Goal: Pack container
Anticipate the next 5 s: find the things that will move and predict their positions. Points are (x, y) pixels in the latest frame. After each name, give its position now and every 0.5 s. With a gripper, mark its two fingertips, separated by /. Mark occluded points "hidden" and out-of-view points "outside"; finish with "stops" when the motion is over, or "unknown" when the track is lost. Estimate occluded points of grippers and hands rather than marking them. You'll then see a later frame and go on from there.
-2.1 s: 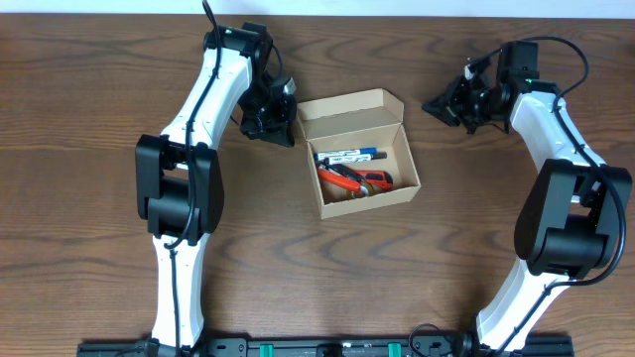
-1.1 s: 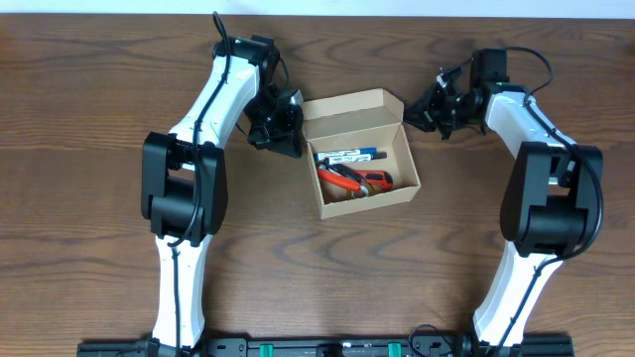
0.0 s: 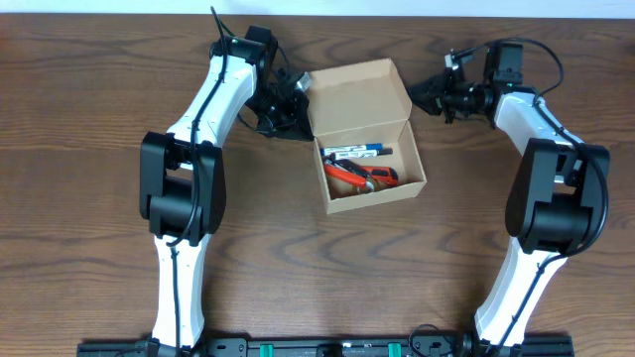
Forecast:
cardboard box with hinged lid: (365, 137) (374, 142) (376, 141) (384, 127) stops
robot's left gripper: (313, 139)/(314, 139) (320, 134)/(320, 134) (297, 140)/(297, 139) (304, 141)/(305, 141) (304, 140)/(305, 140) (305, 133)/(306, 133) (302, 132)/(303, 132) (299, 131)/(299, 131) (295, 132)/(296, 131) stops
robot's right gripper: (404, 91)/(404, 91) (407, 72)/(407, 72) (428, 99)/(428, 99) (445, 100)/(445, 100) (457, 80)/(457, 80) (461, 116)/(461, 116) (474, 128)/(474, 128) (461, 151)/(461, 151) (445, 149)/(445, 149) (438, 146)/(438, 146) (439, 133)/(439, 133)

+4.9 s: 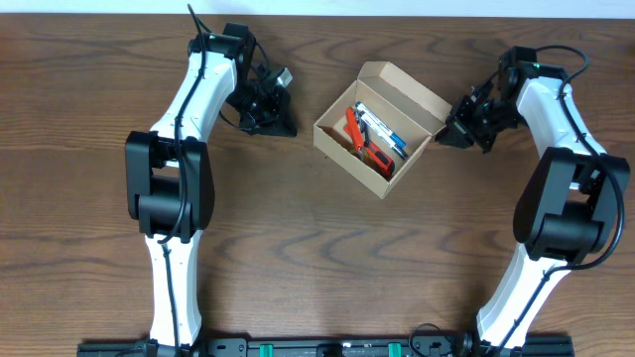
robot's left gripper: (294, 134)/(295, 134) (294, 136)/(295, 136) (294, 137)/(294, 137) (294, 137)/(294, 137) (294, 134)/(295, 133) (301, 114)/(302, 114) (314, 116)/(315, 116) (331, 123)/(331, 123) (330, 134)/(330, 134) (324, 133)/(324, 133) (292, 111)/(292, 110)
robot's right gripper: (439, 139)/(439, 139) (434, 121)/(434, 121) (426, 106)/(426, 106) (421, 103)/(421, 103) (426, 105)/(426, 105) (450, 106)/(450, 106) (443, 107)/(443, 107) (427, 110)/(427, 110) (427, 116)/(427, 116) (425, 122)/(425, 122) (436, 106)/(436, 106)

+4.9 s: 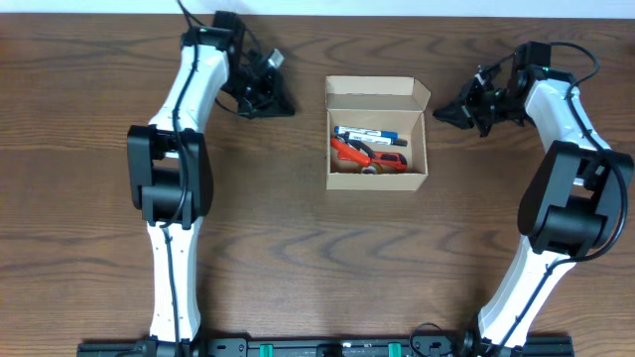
cardboard box with hinged lid: (377, 133) (377, 133) (375, 122) (373, 111) (376, 110) (380, 125) (382, 136) (382, 142) stops
robot's left gripper: (293, 112)/(293, 112) (299, 109)/(299, 109) (312, 110)/(313, 109) (319, 104)/(320, 103) (326, 98)/(326, 98) (333, 81)/(333, 81) (372, 135)/(373, 135) (326, 115)/(327, 115) (259, 76)/(261, 76) (251, 77)/(252, 77) (250, 77)/(251, 77)
robot's right gripper: (436, 112)/(436, 112) (422, 106)/(422, 106) (407, 98)/(407, 98) (417, 67)/(417, 67) (417, 67)/(417, 67) (422, 74)/(422, 74) (457, 79)/(457, 79) (452, 113)/(452, 113) (413, 131)/(413, 131) (409, 135)/(409, 135) (402, 161)/(402, 161)

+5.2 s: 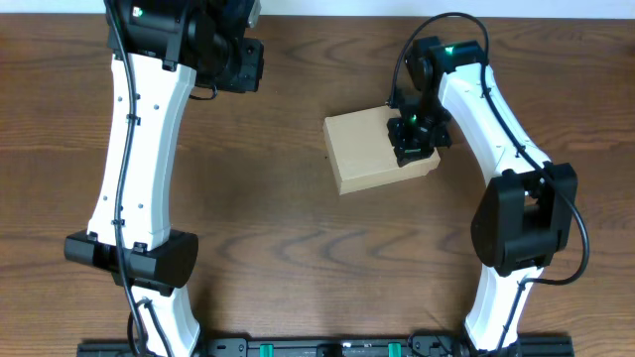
robot's left gripper: (250, 77)/(251, 77) (250, 74)/(251, 74) (223, 59)/(224, 60) (197, 84)/(198, 84) (151, 97)/(203, 103) (138, 97)/(216, 106) stops
robot's right gripper: (400, 164)/(400, 164) (403, 145)/(403, 145) (482, 70)/(487, 70) (517, 130)/(526, 131) (484, 179)/(551, 186) (487, 182)/(555, 189) (487, 182)/(555, 189) (487, 182)/(555, 189) (534, 81)/(617, 85) (499, 149)/(574, 145) (475, 179)/(541, 174)

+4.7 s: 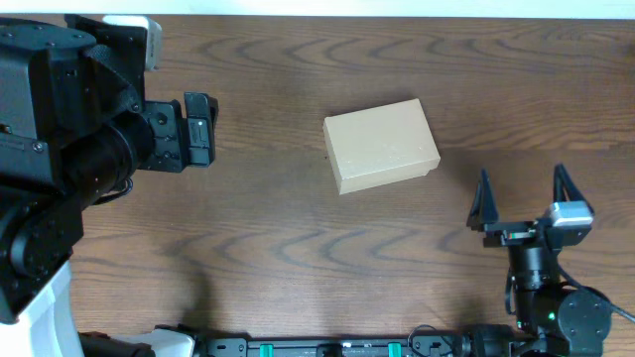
robot's left gripper: (139, 97)/(216, 106) (139, 97)/(216, 106) (139, 97)/(216, 106) (139, 97)/(216, 106) (139, 97)/(216, 106) (139, 97)/(216, 106) (139, 97)/(216, 106) (133, 72)/(214, 85) (85, 78)/(174, 100) (89, 153)/(171, 160) (86, 181)/(167, 181)
robot's right gripper: (482, 170)/(551, 166) (469, 184)/(533, 178) (460, 188)/(520, 183) (453, 192)/(511, 187) (445, 201)/(499, 196) stops

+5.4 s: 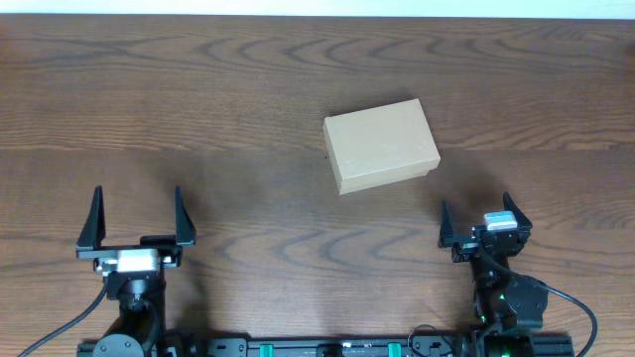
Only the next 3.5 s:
robot's left gripper: (101, 188)/(175, 189) (119, 187)/(184, 189) (132, 197)/(188, 194) (135, 206)/(187, 200) stops

